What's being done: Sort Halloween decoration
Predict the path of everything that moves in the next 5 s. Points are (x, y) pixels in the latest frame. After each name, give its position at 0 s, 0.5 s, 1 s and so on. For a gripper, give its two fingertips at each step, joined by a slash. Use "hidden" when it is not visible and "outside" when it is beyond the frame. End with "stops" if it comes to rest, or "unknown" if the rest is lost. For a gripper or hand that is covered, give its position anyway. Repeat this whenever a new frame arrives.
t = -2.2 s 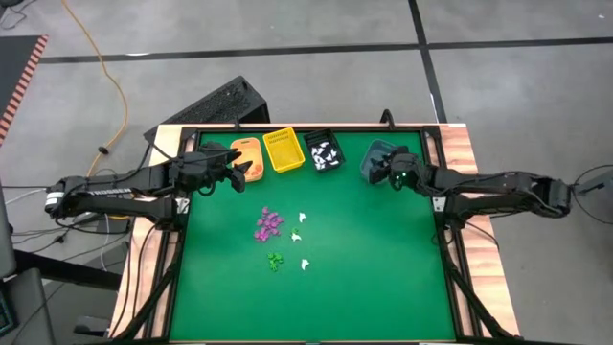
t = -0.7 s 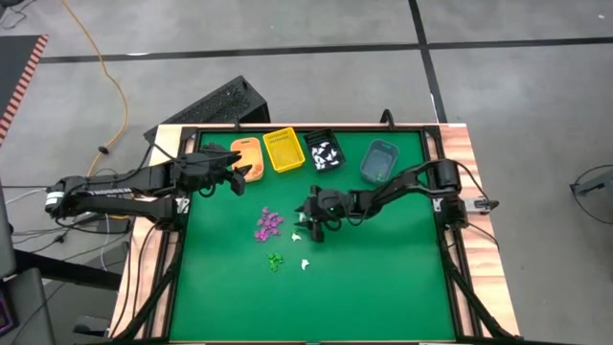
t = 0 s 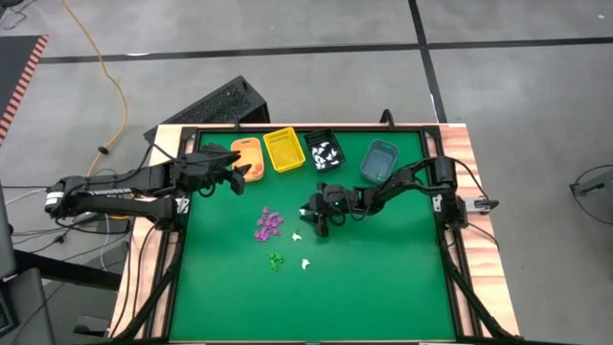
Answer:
white ghost decoration: (303, 212) (303, 212) (304, 208) (315, 180) (327, 151) stops
robot's right gripper: (303, 217)/(304, 208) (303, 215)/(304, 210) (300, 210)/(301, 205) (304, 179)/(306, 175) (318, 147)/(321, 143) (325, 141)/(329, 137) (313, 158)/(316, 153) (305, 187)/(306, 181) (303, 227)/(303, 219) (296, 245)/(296, 234) (294, 242)/(296, 232)

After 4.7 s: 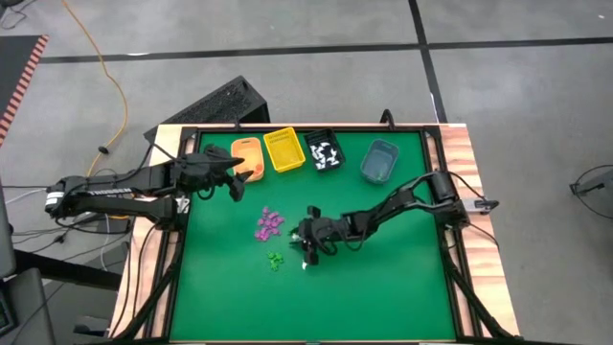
white ghost decoration: (296, 237) (296, 235) (296, 234) (296, 234) (296, 229) (297, 216) (303, 191) (326, 139) (325, 148) (327, 152) (328, 154)
robot's right gripper: (290, 243)/(291, 233) (295, 242)/(297, 233) (297, 240)/(298, 235) (294, 240)/(295, 236) (294, 235)/(294, 234) (294, 232)/(295, 231) (301, 192)/(302, 191) (323, 138)/(324, 138) (319, 146)/(322, 142) (310, 177)/(311, 169) (306, 235)/(304, 224)

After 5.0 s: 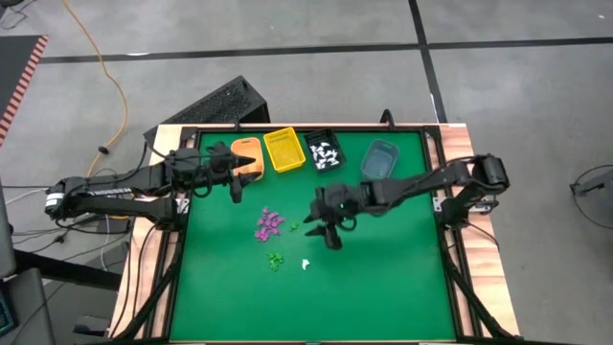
white ghost decoration: (305, 264) (305, 264) (305, 264) (305, 264) (305, 263) (303, 261) (300, 250) (299, 204) (307, 158) (318, 147) (323, 148)
robot's left gripper: (257, 160)/(262, 171) (256, 162)/(261, 173) (255, 165)/(261, 175) (255, 166)/(260, 176) (255, 166)/(260, 175) (255, 169)/(261, 178) (257, 172)/(262, 181) (258, 164)/(263, 174) (260, 166)/(263, 177) (259, 157)/(261, 167) (257, 149)/(261, 158)
robot's right gripper: (306, 235)/(304, 224) (303, 248)/(304, 236) (297, 265)/(299, 253) (300, 271)/(303, 260) (305, 269)/(308, 261) (306, 266)/(306, 265) (298, 259)/(298, 258) (296, 202)/(297, 201) (307, 151)/(308, 150) (320, 146)/(321, 145) (324, 149)/(327, 147)

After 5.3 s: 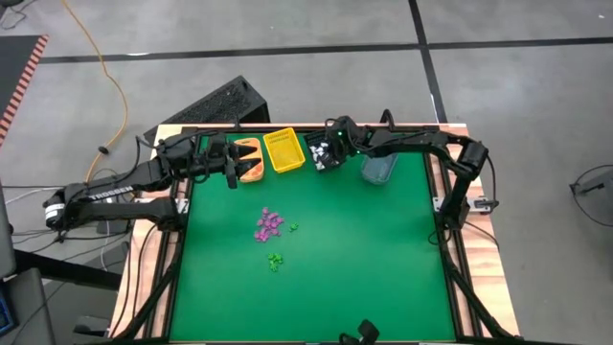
robot's right gripper: (324, 149)/(327, 146) (317, 153)/(321, 148) (307, 173)/(307, 165) (295, 211)/(292, 203) (296, 210)/(293, 203) (298, 225)/(295, 217) (295, 230)/(292, 222) (288, 230)/(286, 222) (293, 232)/(290, 224) (294, 234)/(291, 226) (295, 231)/(294, 228)

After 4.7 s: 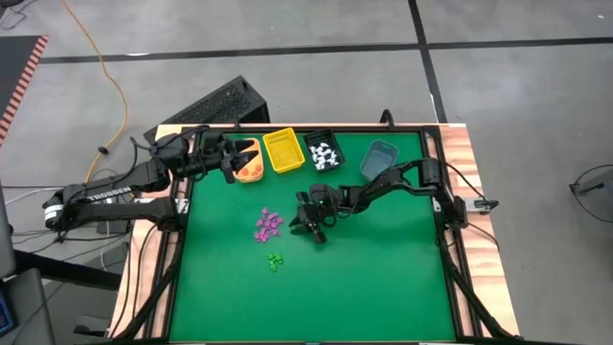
green spider decoration: (294, 227) (293, 226) (290, 205) (326, 181) (362, 157) (373, 156) (373, 164) hidden hidden (374, 167) (374, 167)
robot's left gripper: (254, 142)/(257, 150) (254, 142)/(257, 150) (254, 141)/(257, 149) (247, 137)/(250, 147) (242, 135)/(245, 144) stops
robot's right gripper: (295, 233)/(292, 226) (294, 229)/(294, 228) (288, 205)/(288, 204) (320, 154)/(321, 153) (362, 149)/(363, 148) (379, 154)/(380, 154) (376, 155)/(381, 154) (361, 158)/(369, 155) (336, 173)/(340, 166) (326, 207)/(328, 199) (288, 237)/(291, 228)

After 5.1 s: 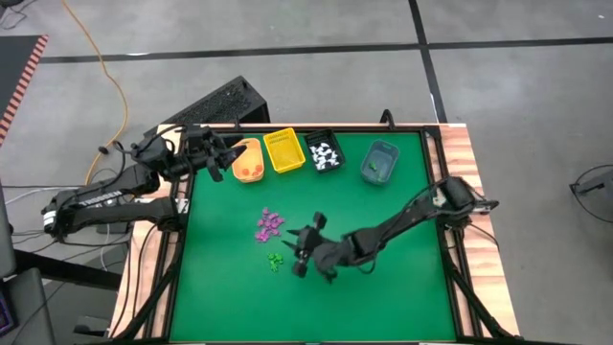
robot's right gripper: (284, 241)/(288, 232) (274, 261)/(278, 252) (279, 259)/(285, 251) (277, 258)/(283, 251) (279, 259)/(284, 252) (285, 251)/(290, 246) (276, 250)/(281, 244) (278, 256)/(283, 250) (281, 259)/(286, 254) (281, 258)/(281, 258) (284, 243)/(284, 242)

